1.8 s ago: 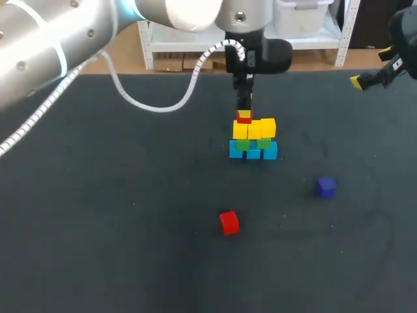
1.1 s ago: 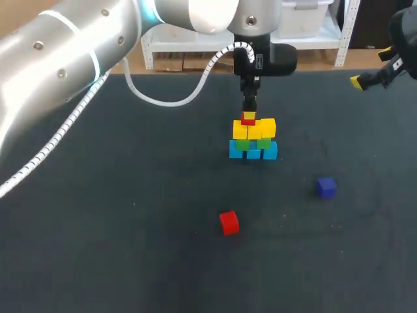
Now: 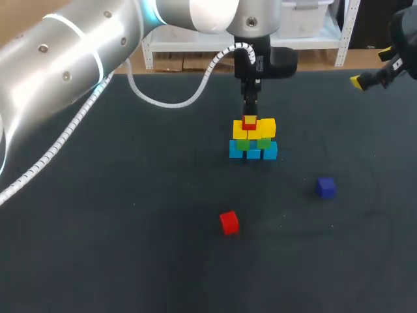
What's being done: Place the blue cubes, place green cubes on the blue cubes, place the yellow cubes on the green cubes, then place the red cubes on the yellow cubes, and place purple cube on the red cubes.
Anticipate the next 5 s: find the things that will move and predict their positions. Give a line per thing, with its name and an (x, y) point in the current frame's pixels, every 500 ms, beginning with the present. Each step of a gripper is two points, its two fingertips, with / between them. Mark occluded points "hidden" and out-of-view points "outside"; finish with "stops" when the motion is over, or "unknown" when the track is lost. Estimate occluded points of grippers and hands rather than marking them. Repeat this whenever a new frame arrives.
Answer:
robot's left gripper: (251, 113)/(251, 121) (251, 113)/(250, 121) (250, 112)/(250, 120) (250, 112)/(250, 122) (251, 106)/(251, 125) (251, 109)/(251, 121) (251, 110)/(251, 120) (251, 110)/(251, 119) (253, 102)/(253, 122) (243, 93)/(244, 121) (242, 112)/(229, 142)

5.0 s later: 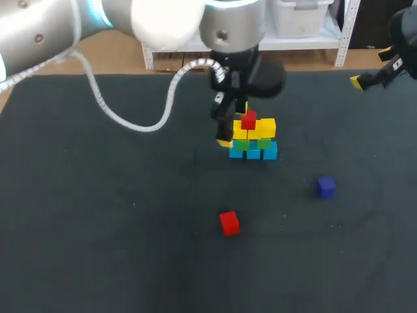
robot's left gripper: (242, 112)/(229, 142) (236, 140)/(210, 167) (241, 173)/(208, 193) (247, 192)/(216, 206) (239, 202)/(209, 216) (236, 208)/(215, 217) (227, 213)/(225, 214) (225, 210)/(214, 215) (239, 204)/(202, 220) (246, 204)/(208, 218) (238, 211)/(221, 216)

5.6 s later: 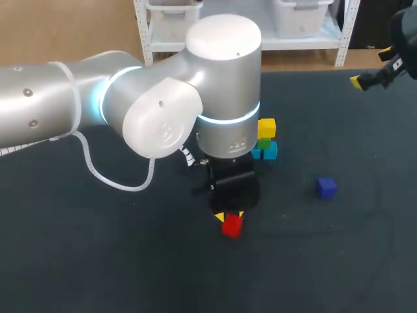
red cube: (232, 226) (235, 231) (235, 231) (235, 231) (235, 231) (235, 231) (236, 229) (223, 212) (205, 190) (188, 169) (180, 135)
robot's left gripper: (239, 213)/(224, 217) (235, 211)/(223, 214) (247, 211)/(206, 221) (252, 214)/(210, 219) (251, 217)/(219, 219) (254, 224)/(218, 227) (250, 229)/(227, 232) (245, 228)/(231, 230) (230, 210)/(218, 215) (198, 173)/(186, 181) (188, 130)/(182, 141)

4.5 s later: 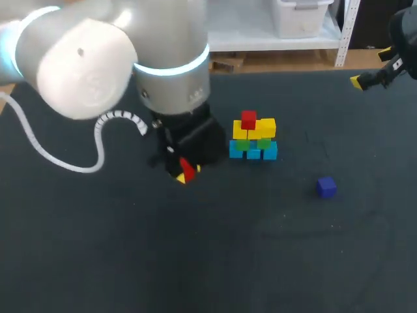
red cube: (188, 169) (180, 135) (201, 107) (235, 87) (261, 89) (273, 97) (275, 107) (273, 113) (270, 114) (267, 116) (265, 117)
robot's left gripper: (198, 173)/(186, 181) (188, 130)/(182, 141) (208, 93)/(208, 104) (243, 77)/(242, 88) (271, 73)/(271, 83) (284, 86)/(285, 96) (282, 101)/(284, 110) (279, 105)/(281, 114) (276, 104)/(279, 113) (273, 108)/(276, 117) (271, 108)/(274, 116)

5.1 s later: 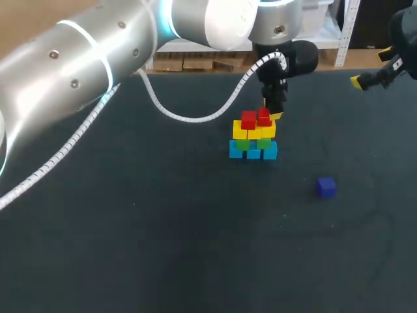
robot's left gripper: (271, 108)/(274, 117) (269, 107)/(272, 116) (269, 108)/(272, 116) (266, 100)/(276, 125) (271, 81)/(279, 109) (244, 61)/(255, 93) (206, 55)/(222, 90) (176, 57)/(197, 92) (149, 65)/(178, 98) (145, 64)/(171, 98) (150, 57)/(177, 91)

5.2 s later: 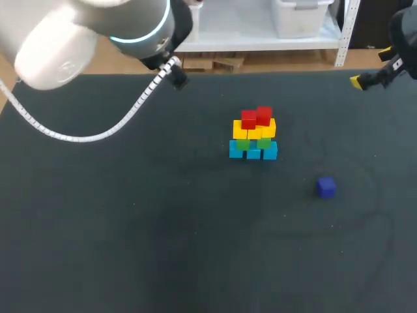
robot's left gripper: (144, 51)/(176, 81) (104, 54)/(143, 73) (100, 53)/(140, 71) stops
robot's right gripper: (356, 82)/(381, 59) (356, 82)/(381, 59) (356, 82)/(381, 59) (356, 82)/(381, 59) (349, 91)/(372, 65) (354, 132)/(363, 96) (346, 173)/(343, 137) (330, 193)/(321, 160) (337, 199)/(329, 167) (331, 204)/(323, 178) (330, 192)/(327, 181)

